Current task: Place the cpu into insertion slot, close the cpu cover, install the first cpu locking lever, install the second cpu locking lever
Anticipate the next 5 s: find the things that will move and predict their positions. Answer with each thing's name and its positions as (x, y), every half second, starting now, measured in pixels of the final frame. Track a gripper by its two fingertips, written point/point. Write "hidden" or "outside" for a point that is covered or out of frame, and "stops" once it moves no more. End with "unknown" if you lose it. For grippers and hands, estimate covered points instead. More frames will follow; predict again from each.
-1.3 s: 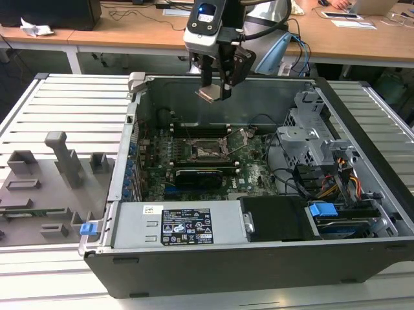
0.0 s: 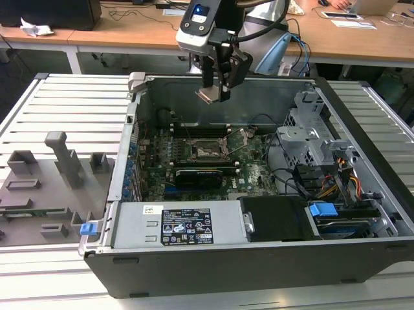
square silver CPU: (211, 94) (210, 95) (210, 96) (209, 98) (207, 101) (207, 102) (207, 103) (207, 105) (207, 106) stops
gripper: (222, 103)/(208, 91) (221, 104)/(209, 92) (221, 105)/(209, 92) (219, 106)/(208, 93) (218, 109)/(207, 96) (217, 111)/(206, 98) (217, 112)/(207, 99) (217, 114)/(208, 101) (216, 116)/(209, 102) stops

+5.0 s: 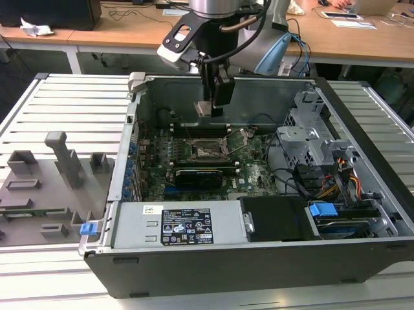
square silver CPU: (207, 108) (207, 110) (207, 111) (206, 112) (206, 113) (206, 114) (206, 115) (206, 116) stops
gripper: (216, 119)/(209, 105) (215, 120)/(209, 106) (215, 121)/(209, 107) (215, 122)/(209, 108) (215, 123)/(209, 109) (215, 124)/(209, 110) (215, 125)/(209, 111) (215, 126)/(209, 112) stops

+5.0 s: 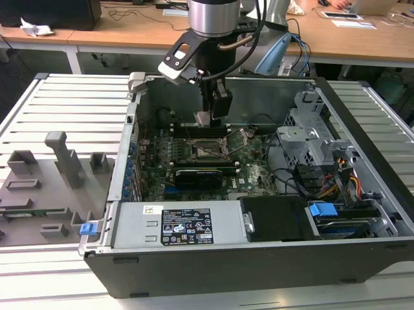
square silver CPU: (206, 119) (206, 120) (206, 121) (206, 122) (206, 123) (206, 126) (206, 128) (206, 129) (206, 131) stops
gripper: (214, 128)/(208, 115) (214, 130)/(208, 116) (214, 130)/(208, 117) (214, 131)/(208, 117) (214, 133)/(208, 119) (213, 135)/(208, 122) (213, 138)/(209, 124) (212, 139)/(209, 125) (212, 141)/(208, 127) (212, 143)/(208, 129) (212, 144)/(208, 130)

